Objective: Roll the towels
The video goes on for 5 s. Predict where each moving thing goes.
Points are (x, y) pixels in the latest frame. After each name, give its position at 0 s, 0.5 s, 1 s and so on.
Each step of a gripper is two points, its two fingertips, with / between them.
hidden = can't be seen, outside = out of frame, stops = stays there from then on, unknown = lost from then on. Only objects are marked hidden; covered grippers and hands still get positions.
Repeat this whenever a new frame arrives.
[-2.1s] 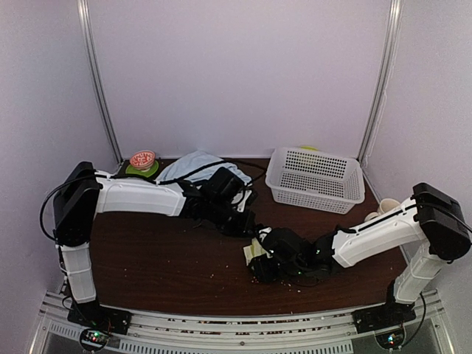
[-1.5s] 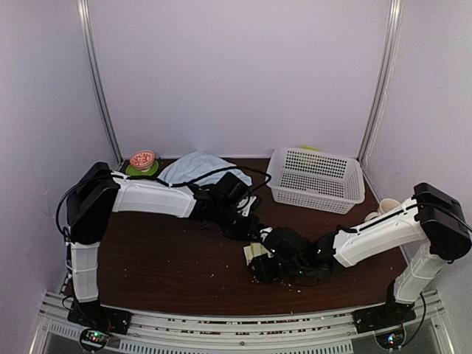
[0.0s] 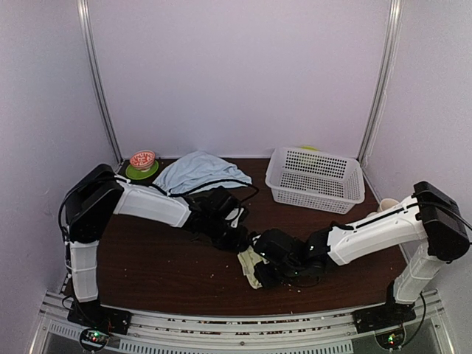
yellow-green and white towel: (256, 266) (255, 265) (256, 265) (257, 265) (257, 266) (257, 266) (255, 266) (251, 266) (245, 266) stops
robot's left gripper: (249, 250)/(249, 250) (244, 236)/(245, 236) (256, 250)/(256, 250) (259, 250)/(259, 250) (259, 250)/(259, 250) (257, 250)/(257, 250) (253, 250)/(253, 250) (245, 251)/(245, 251) (238, 250)/(238, 250) (240, 254)/(240, 254) (240, 254)/(240, 254)
robot's right gripper: (255, 277)/(259, 275) (255, 277)/(259, 275) (255, 277)/(262, 274) (261, 275)/(267, 272) (258, 281)/(266, 277) (259, 260)/(275, 256) (261, 266)/(274, 264) (248, 275)/(262, 270) (246, 274)/(261, 268) (243, 273)/(263, 266) (247, 263)/(266, 264)

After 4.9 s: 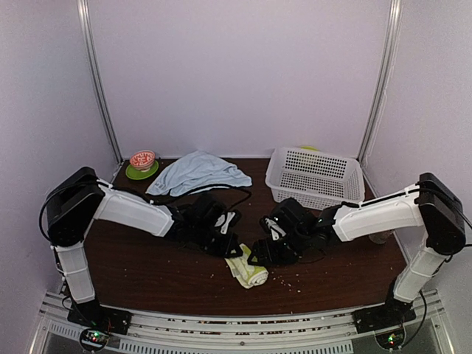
yellow-green and white towel: (246, 266) (246, 266) (250, 264) (256, 261) (260, 260) (262, 259) (267, 261) (274, 261) (273, 261) (272, 261) (267, 262)
robot's left gripper: (240, 254)/(240, 254) (239, 255)/(239, 255) (237, 256)/(237, 256) (225, 257)/(225, 257) (238, 239)/(238, 239) (253, 244)/(253, 244) (255, 245)/(255, 245) (254, 248)/(254, 248) (252, 249)/(252, 249) (248, 232)/(248, 232) (266, 228)/(266, 228)
robot's right gripper: (248, 263)/(268, 262) (238, 265)/(255, 267) (235, 273)/(245, 272) (249, 268)/(253, 267) (265, 262)/(268, 260) (264, 262)/(267, 260) (261, 265)/(275, 257) (264, 253)/(278, 246) (286, 253)/(298, 251) (276, 269)/(286, 266) (268, 274)/(278, 271)

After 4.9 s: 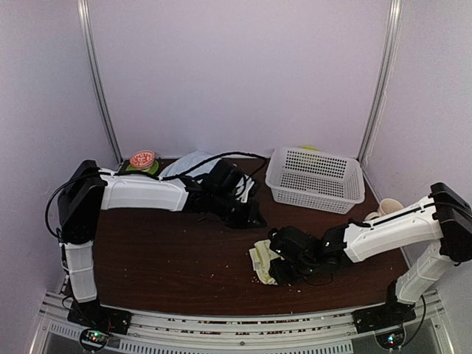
yellow-green and white towel: (267, 262) (263, 262) (263, 262) (263, 262) (262, 264) (267, 261) (293, 209) (319, 163) (325, 168) (331, 176) (338, 183)
robot's left gripper: (265, 226)/(265, 226) (266, 240)/(266, 240) (258, 249)/(258, 249) (255, 249)/(255, 249) (253, 249)/(253, 249) (247, 251)/(247, 251) (227, 224)/(227, 224) (212, 232)/(212, 232) (212, 238)/(212, 238) (215, 239)/(215, 239) (217, 240)/(217, 240)
robot's right gripper: (269, 274)/(279, 271) (264, 274)/(276, 269) (262, 267)/(281, 260) (263, 259)/(283, 262) (253, 259)/(266, 265) (260, 267)/(262, 268) (286, 215)/(288, 216) (322, 150)/(325, 151) (325, 163)/(327, 164) (334, 176)/(337, 177) (338, 182)/(341, 183)

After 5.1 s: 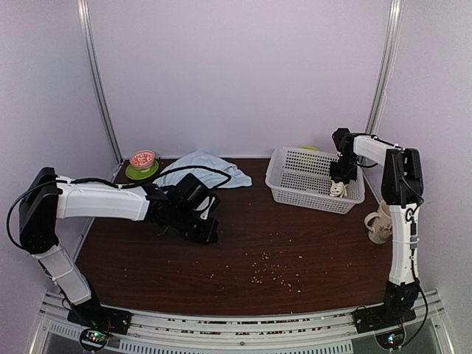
light blue towel: (198, 175) (198, 175) (198, 175) (198, 175) (198, 175) (198, 175) (198, 175) (196, 185) (204, 233) (217, 273) (218, 277)
robot's left gripper: (217, 240)/(217, 240) (217, 242)/(217, 242) (218, 241)/(218, 241) (218, 240)/(218, 240) (208, 228)/(210, 228) (181, 167)/(198, 160) (181, 188)/(198, 185) (191, 193)/(191, 193) (190, 248)/(209, 253) (155, 255)/(184, 258) (154, 257)/(182, 260)
robot's right gripper: (339, 183)/(342, 184) (335, 184)/(350, 186) (339, 170)/(351, 173) (338, 175)/(344, 177) (336, 163)/(350, 168) (307, 165)/(323, 168) (314, 203)/(328, 205) (317, 200)/(331, 203) (305, 223)/(318, 224) (282, 258)/(295, 256) (279, 259)/(287, 258)

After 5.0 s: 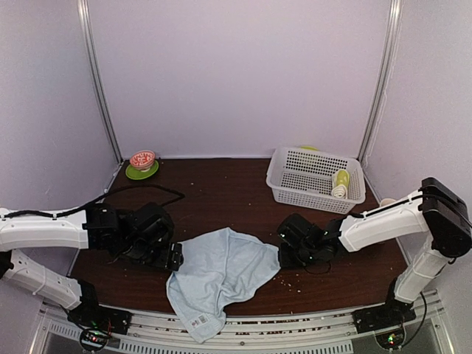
light blue towel: (218, 277) (224, 264) (239, 267) (252, 270) (254, 271) (253, 268) (249, 254) (256, 257) (261, 258) (266, 257) (267, 257)
robot's left gripper: (155, 257)/(182, 260) (144, 230)/(172, 230) (161, 219)/(187, 224) (181, 272)/(200, 287) (194, 302)/(210, 323) (201, 313)/(201, 313) (160, 228)/(161, 228) (175, 229)/(175, 229) (187, 260)/(200, 268) (163, 267)/(180, 279) (170, 273)/(185, 287)
robot's right gripper: (279, 258)/(286, 258) (275, 189)/(275, 189) (304, 192)/(304, 192) (319, 209)/(319, 209) (323, 219)/(323, 219) (330, 217)/(330, 217) (337, 211)/(337, 211) (342, 212)/(342, 212) (351, 220)/(351, 220) (360, 218)/(360, 218) (364, 217)/(364, 217)

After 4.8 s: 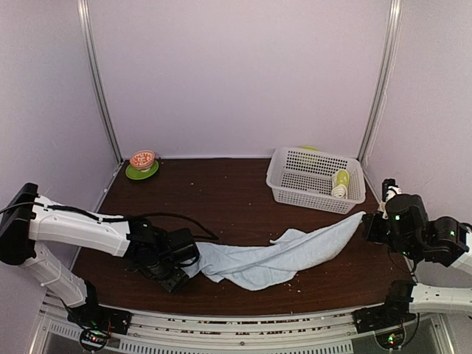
light blue towel: (267, 257) (268, 257) (269, 257) (271, 256) (269, 253) (260, 244) (244, 216) (243, 264) (244, 222) (243, 223) (251, 270)
robot's left gripper: (164, 273)/(180, 286) (175, 275)/(185, 284) (173, 272)/(184, 281) (176, 272)/(184, 279) (179, 274)/(179, 274) (144, 196)/(144, 196) (87, 161)/(87, 161) (120, 166)/(120, 166) (132, 166)/(132, 166) (88, 162)/(88, 162) (139, 186)/(139, 186)
robot's right gripper: (364, 217)/(364, 217) (364, 218)/(364, 218) (366, 218)/(366, 218) (369, 218)/(369, 218) (368, 219)/(368, 219) (369, 185)/(369, 185) (397, 146)/(397, 146) (369, 163)/(369, 163) (363, 176)/(363, 176) (406, 157)/(406, 157) (360, 189)/(360, 189)

